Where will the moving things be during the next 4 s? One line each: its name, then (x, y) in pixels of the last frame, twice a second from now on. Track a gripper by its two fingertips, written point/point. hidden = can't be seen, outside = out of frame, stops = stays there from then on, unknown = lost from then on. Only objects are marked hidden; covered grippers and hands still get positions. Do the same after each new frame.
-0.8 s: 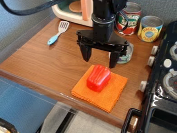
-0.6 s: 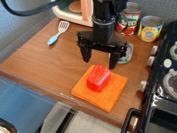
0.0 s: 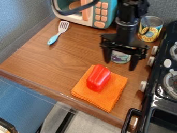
short tuna can: (121, 52) (121, 52) (121, 52) (119, 52) (113, 50) (102, 47) (93, 46) (90, 45) (86, 45)
black robot gripper: (107, 63)/(131, 71) (125, 58)/(148, 64) (131, 56)/(152, 60) (131, 54)/(152, 58) (127, 52)/(147, 55) (115, 49)/(133, 52) (104, 44)/(122, 46) (98, 37)/(117, 40) (93, 31)/(112, 33)

